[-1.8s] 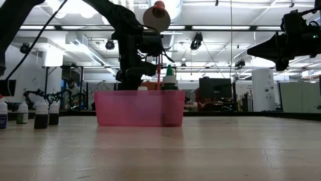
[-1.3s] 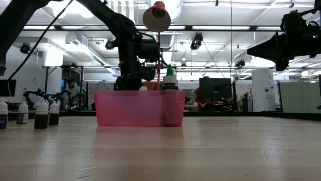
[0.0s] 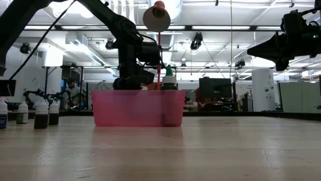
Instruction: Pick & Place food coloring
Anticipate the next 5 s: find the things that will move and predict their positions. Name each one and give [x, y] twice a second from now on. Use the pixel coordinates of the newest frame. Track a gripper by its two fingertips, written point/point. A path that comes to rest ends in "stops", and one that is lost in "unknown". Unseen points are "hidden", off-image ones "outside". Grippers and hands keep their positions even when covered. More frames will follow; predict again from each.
dark food coloring bottle: [54, 114] [54, 114] [54, 114] [54, 114] [54, 114] [54, 114] [55, 114] [57, 114] [79, 91] hidden hidden
robot's left gripper: [130, 110]/[131, 110] [131, 105]/[132, 105] [132, 74]/[134, 73] [79, 72]/[88, 71] [59, 92]/[70, 92] [54, 107]/[65, 109] [51, 113]/[57, 115] [58, 114]/[61, 115] [75, 94]/[77, 94] [117, 71]/[118, 70] [126, 82]/[126, 82]

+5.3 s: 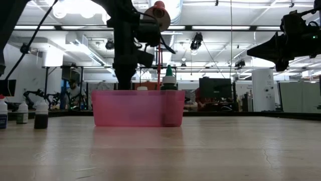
robot's left gripper: [127, 94]/[127, 94] [127, 106]/[127, 106] [128, 109]/[128, 109] [128, 109]/[128, 110] [129, 110]/[129, 111] [128, 110]/[128, 111] [126, 104]/[125, 105] [129, 78]/[131, 78] [87, 67]/[92, 66] [47, 78]/[53, 77] [43, 103]/[48, 103]

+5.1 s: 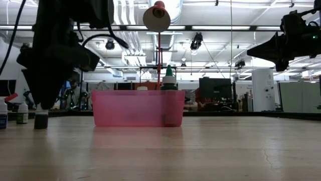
dark food coloring bottle: [42, 115] [42, 115] [48, 108] [69, 87] [95, 58] [117, 74] hidden hidden hidden hidden hidden
robot's left gripper: [44, 107]/[49, 108] [43, 119]/[47, 121] [44, 119]/[45, 119] [74, 88]/[75, 87] [98, 63]/[97, 62] [118, 77]/[118, 77] [124, 100]/[124, 101] [125, 110]/[124, 110] [127, 112]/[126, 113] stops

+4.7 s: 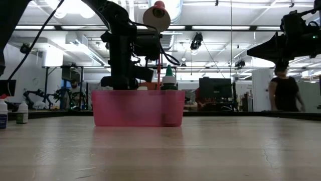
green-label food coloring bottle: [23, 113] [23, 113] [23, 113] [23, 113] [23, 113] [23, 113] [23, 113] [23, 113] [23, 113] [50, 97] [87, 71]
robot's left gripper: [126, 114]/[125, 115] [128, 111]/[127, 112] [128, 109]/[126, 110] [130, 95]/[128, 97] [106, 66]/[110, 67] [58, 69]/[66, 71] [33, 90]/[43, 92] [24, 110]/[35, 112] [23, 114]/[31, 115] [48, 106]/[50, 106] [90, 69]/[92, 68]

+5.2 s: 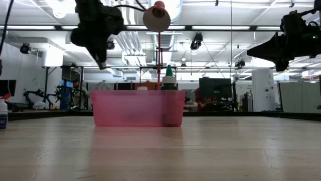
green-label food coloring bottle: [100, 61] [128, 76] hidden hidden hidden hidden hidden hidden hidden hidden hidden
robot's left gripper: [102, 63]/[104, 62] [129, 78]/[129, 78] [130, 98]/[130, 98] [134, 106]/[133, 107] [133, 113]/[133, 113] [136, 112]/[134, 113] [137, 96]/[136, 96] [121, 72]/[123, 72] [69, 74]/[78, 74] [23, 78]/[38, 79] [3, 98]/[21, 99]

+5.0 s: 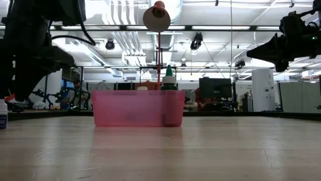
blue-label food coloring bottle: [2, 114] [2, 114] [2, 114] [2, 114] [44, 94] [90, 72] hidden hidden hidden hidden hidden
robot's left gripper: [3, 98]/[21, 99] outside/[14, 110] outside/[10, 112] outside/[4, 112] [45, 93]/[47, 93] [98, 61]/[99, 61] [119, 75]/[119, 75] [119, 101]/[119, 101] [121, 108]/[121, 109] [121, 109]/[121, 110] [123, 92]/[125, 94]

